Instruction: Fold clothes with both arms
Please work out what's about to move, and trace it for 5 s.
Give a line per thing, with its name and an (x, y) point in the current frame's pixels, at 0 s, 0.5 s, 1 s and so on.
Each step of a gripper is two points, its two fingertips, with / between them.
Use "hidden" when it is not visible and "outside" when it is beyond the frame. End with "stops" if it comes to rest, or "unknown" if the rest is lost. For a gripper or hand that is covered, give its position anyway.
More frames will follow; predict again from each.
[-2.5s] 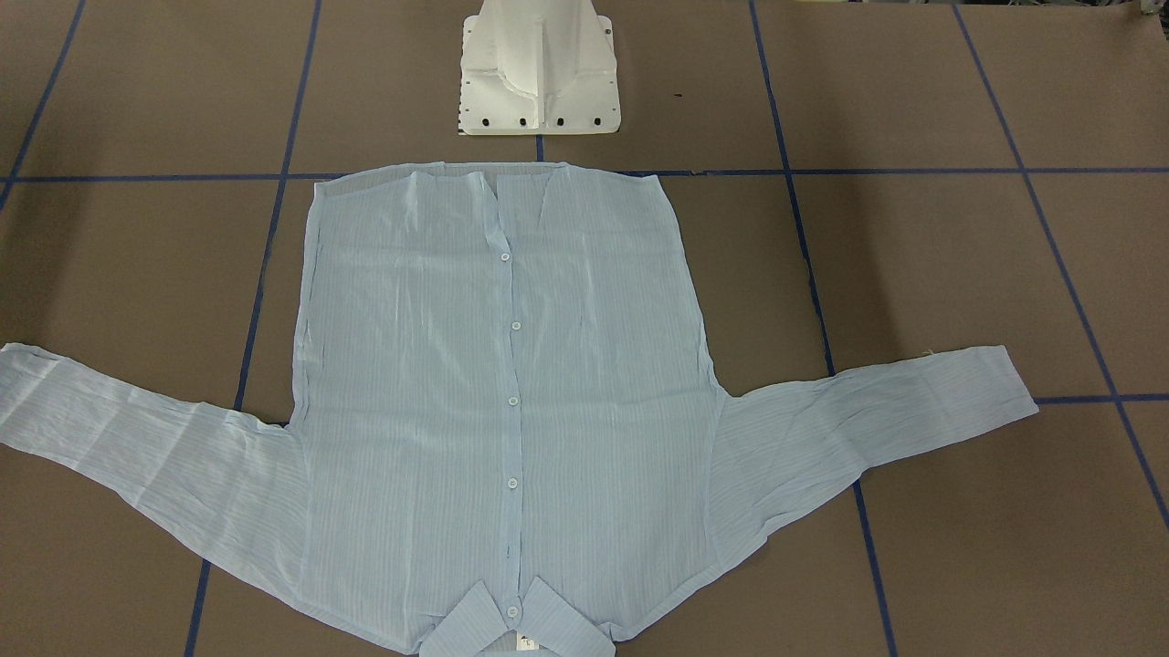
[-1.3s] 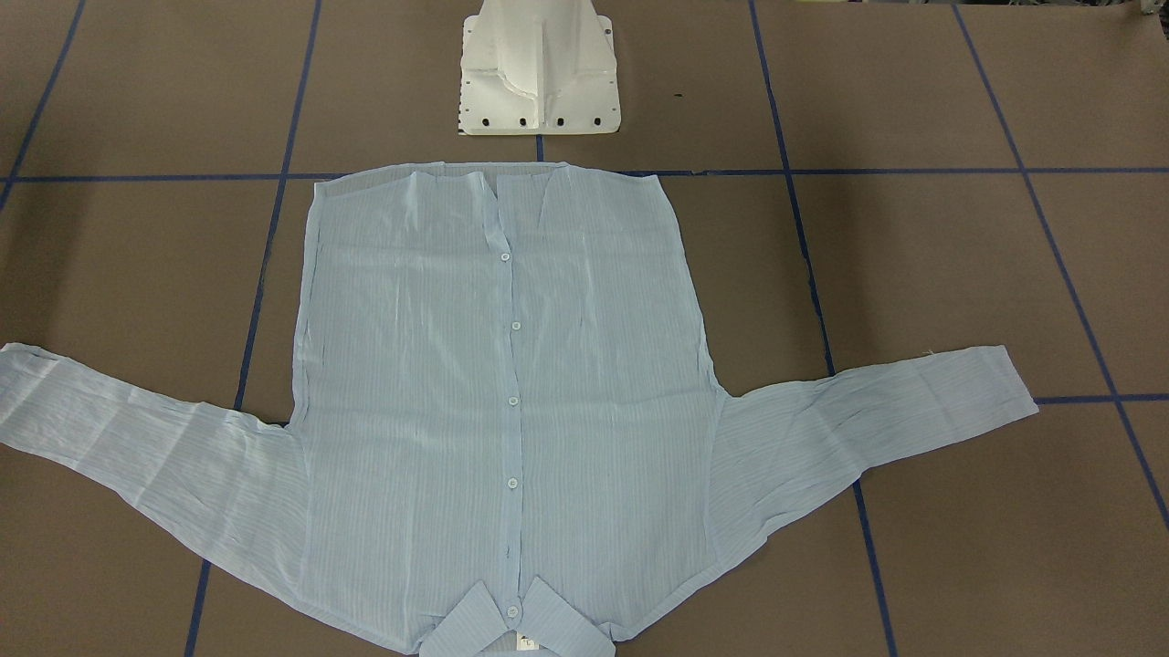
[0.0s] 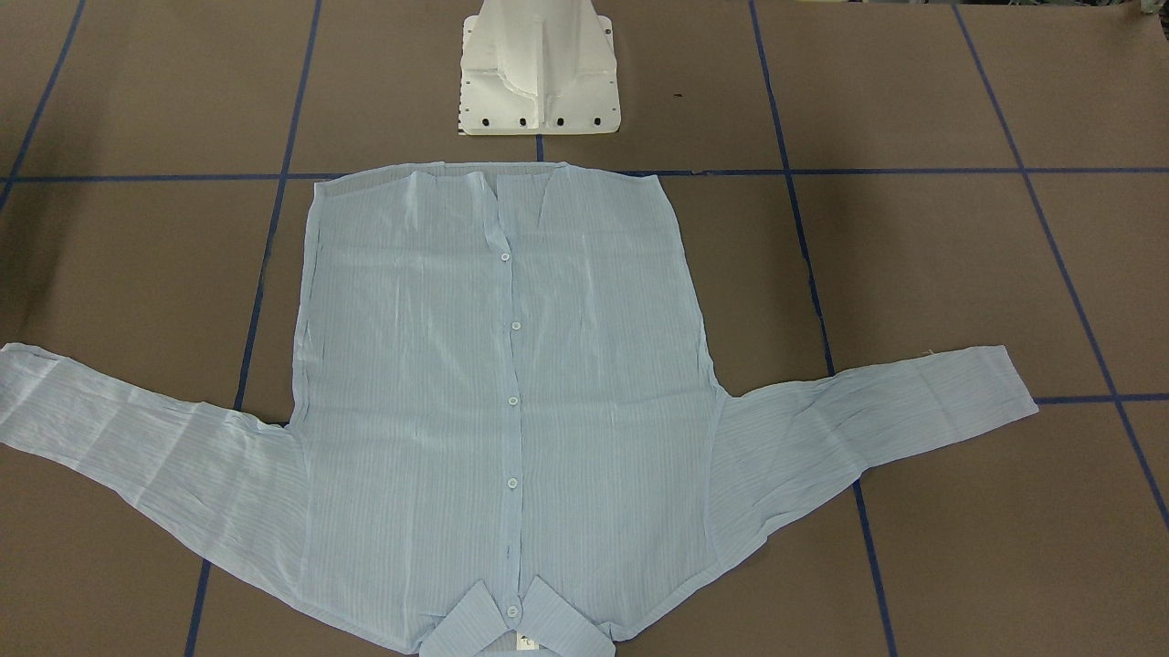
robot's right gripper: outside outside (8, 364)/outside (10, 371)/outside (8, 374)/outside (6, 378)/outside outside outside (14, 370)/outside (14, 370)/outside (2, 373)/outside

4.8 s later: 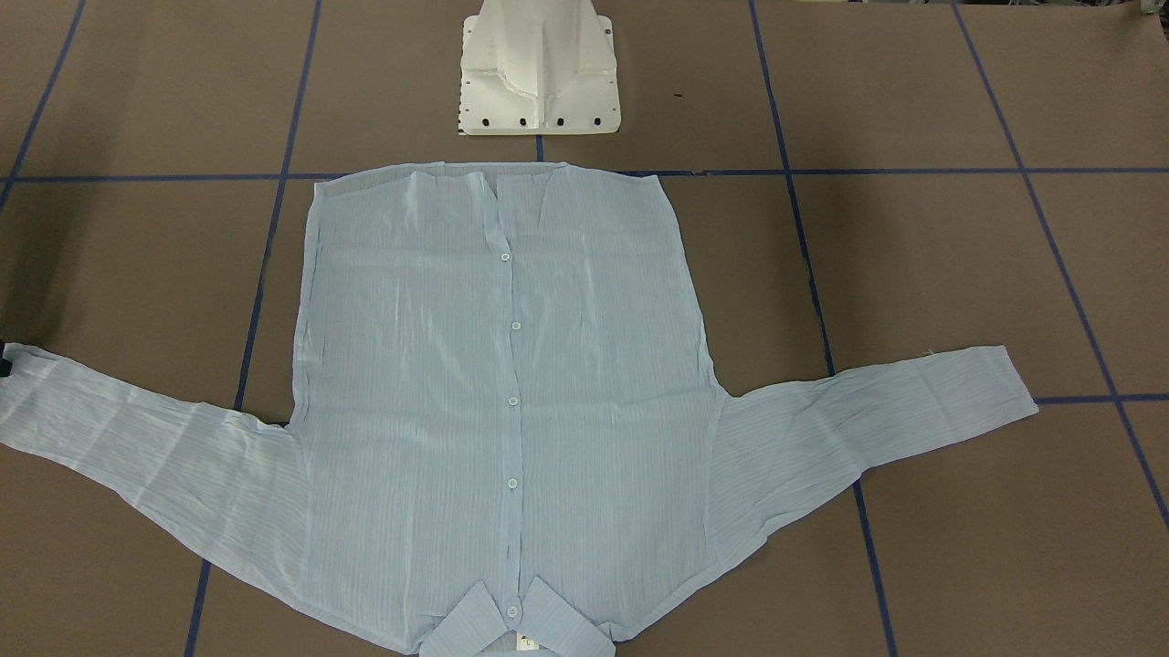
light blue button-up shirt: (499, 416) (498, 415) (497, 415) (501, 414) (513, 414) (528, 413) stops
robot's left gripper: outside outside outside outside outside outside outside outside outside outside (1146, 347)/(1090, 354)
robot's right gripper: (12, 371)/outside outside (7, 359)/(6, 360) (84, 355)/(83, 355) (331, 365)/(330, 366) (493, 371)/(492, 371) (570, 401)/(569, 402) (641, 424)/(612, 435) (681, 397)/(612, 419) (639, 381)/(566, 390) (498, 382)/(419, 389)

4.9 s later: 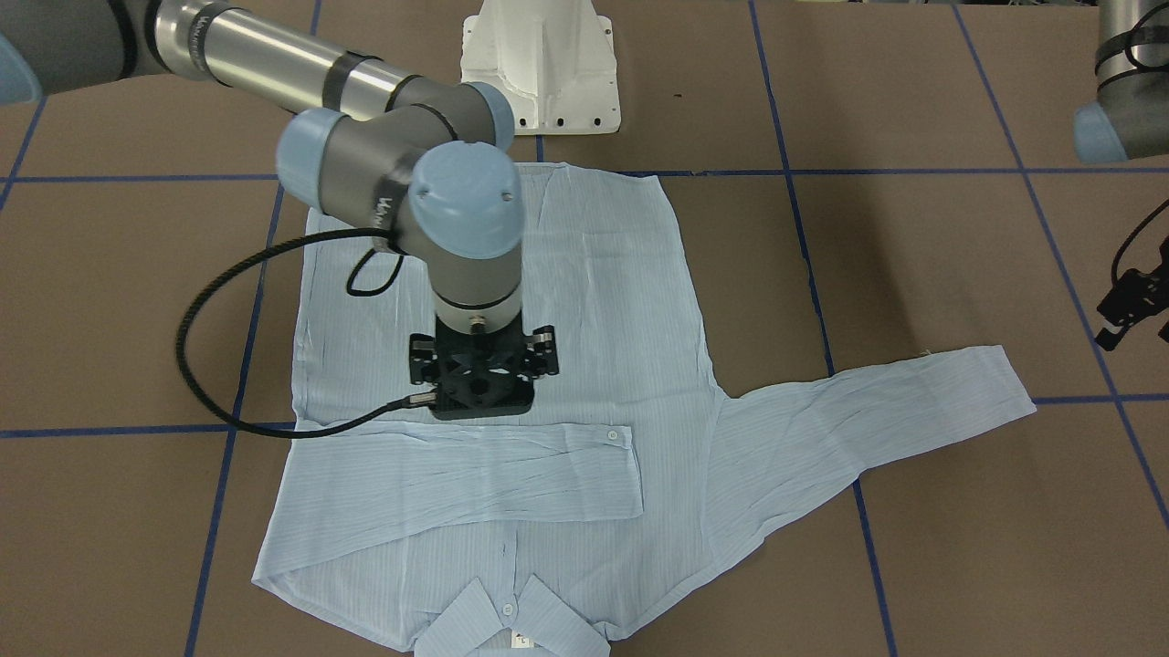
light blue button-up shirt: (533, 412) (533, 412) (533, 412) (534, 412) (535, 412) (537, 412) (533, 412) (527, 412) (521, 412) (507, 410) (499, 409)
robot's left gripper: (1164, 344)/(1105, 349) (1057, 353)/(1011, 366) (1037, 354)/(998, 368) (1023, 357)/(987, 369) (1019, 361)/(989, 372) (1012, 365)/(995, 372) (999, 367)/(998, 368) (966, 357)/(965, 357) (853, 365)/(852, 366) (686, 377)/(686, 378) (615, 373)/(614, 373)
robot's right gripper: (527, 386)/(450, 392) (354, 361)/(269, 377) (306, 341)/(221, 360) (304, 339)/(220, 358) (306, 339)/(221, 358) (305, 339)/(221, 358) (301, 338)/(217, 357) (272, 327)/(189, 343) (193, 303)/(109, 316) (131, 289)/(46, 301) (127, 289)/(42, 301)

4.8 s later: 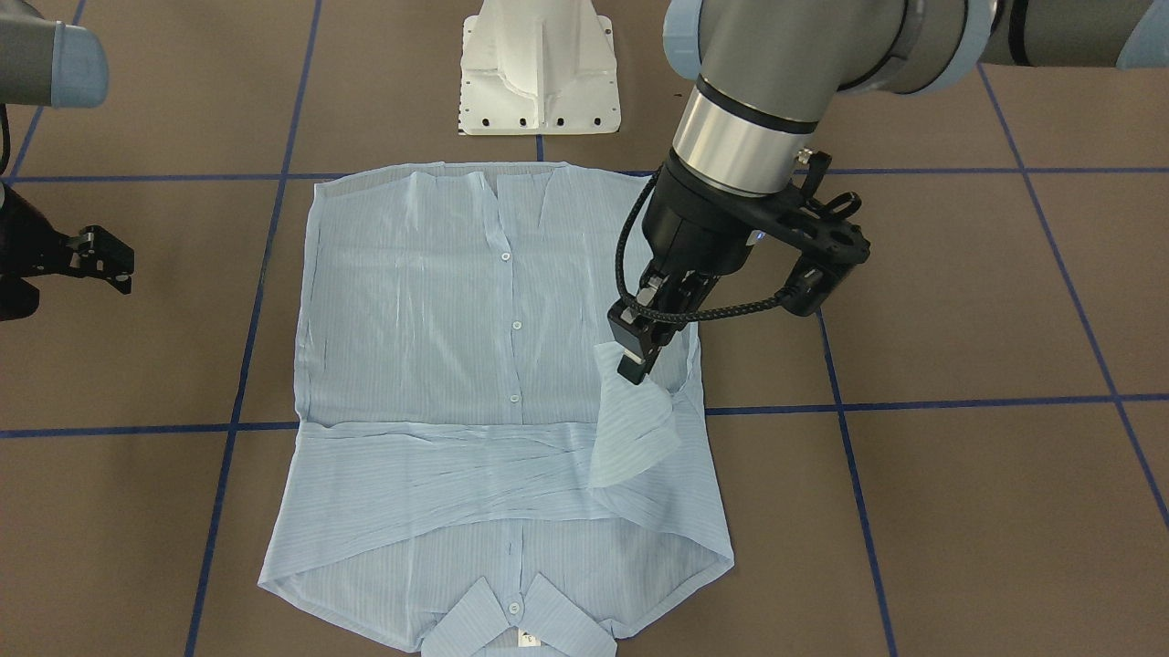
robot's left gripper: (633, 377)/(632, 378) (598, 373)/(597, 374) (515, 379)/(514, 380) (437, 383)/(437, 383) (425, 364)/(375, 372) (498, 346)/(434, 350) (619, 294)/(555, 290) (682, 256)/(617, 248) stops
robot's right gripper: (127, 288)/(42, 301) (128, 290)/(43, 303) (130, 291)/(45, 304) (134, 291)/(50, 304) (141, 294)/(56, 308) (186, 298)/(104, 306) (283, 260)/(215, 261) (324, 202)/(263, 208) (344, 205)/(286, 211) (350, 201)/(293, 207) (350, 198)/(301, 203)

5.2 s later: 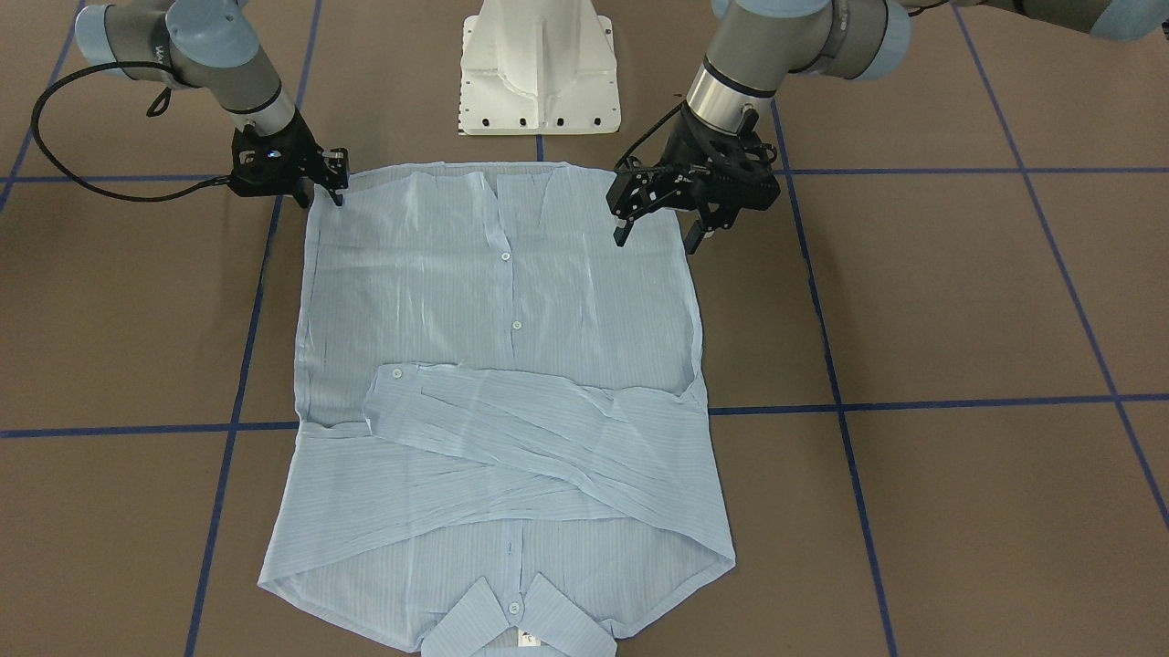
robot's left gripper: (683, 253)/(618, 245) (683, 253)/(619, 245) (688, 256)/(623, 249) (729, 242)/(670, 242) (699, 216)/(650, 222) (681, 205)/(639, 212) (675, 203)/(639, 208) (666, 195)/(635, 199) (668, 196)/(641, 200) (662, 197)/(647, 199) (652, 193)/(652, 193)
robot's right gripper: (342, 201)/(306, 204) (331, 203)/(312, 205) (324, 202)/(323, 202) (326, 203)/(326, 203) (333, 199)/(332, 199) (333, 199)/(333, 199) (332, 200)/(332, 200) (331, 201)/(331, 201) (329, 203)/(329, 203) stops

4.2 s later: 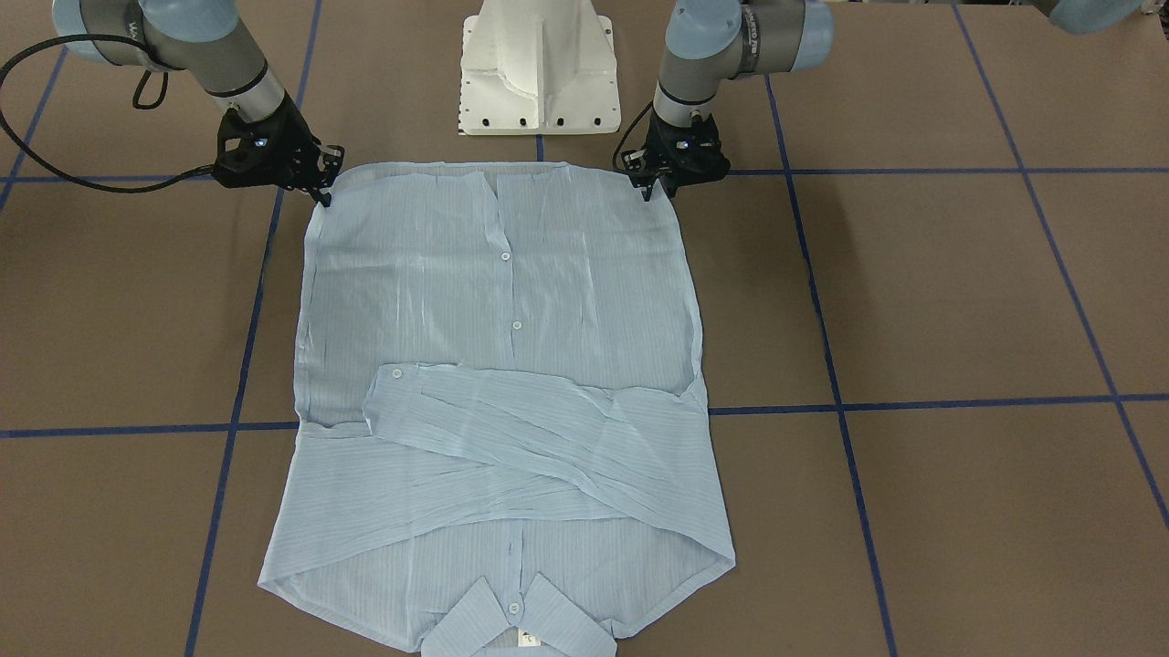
light blue button-up shirt: (499, 409) (499, 410) (499, 410) (499, 415) (499, 421) (499, 437) (499, 463) (499, 485) (500, 488) stops
robot's left gripper: (668, 197)/(644, 201) (653, 194)/(651, 194) (657, 197)/(657, 197) (670, 208)/(669, 208) (668, 210)/(668, 210) (691, 236)/(691, 236) (716, 294)/(716, 294) (719, 401)/(719, 401) (725, 481)/(725, 481) (722, 509)/(721, 509) (730, 524)/(730, 524)
robot's right gripper: (328, 203)/(327, 203) (325, 205)/(325, 205) (315, 211)/(315, 211) (300, 217)/(300, 217) (302, 223)/(302, 223) (293, 255)/(292, 255) (261, 348)/(261, 348) (245, 432)/(245, 432) (260, 486)/(260, 486) (267, 520)/(266, 520) (276, 545)/(275, 545)

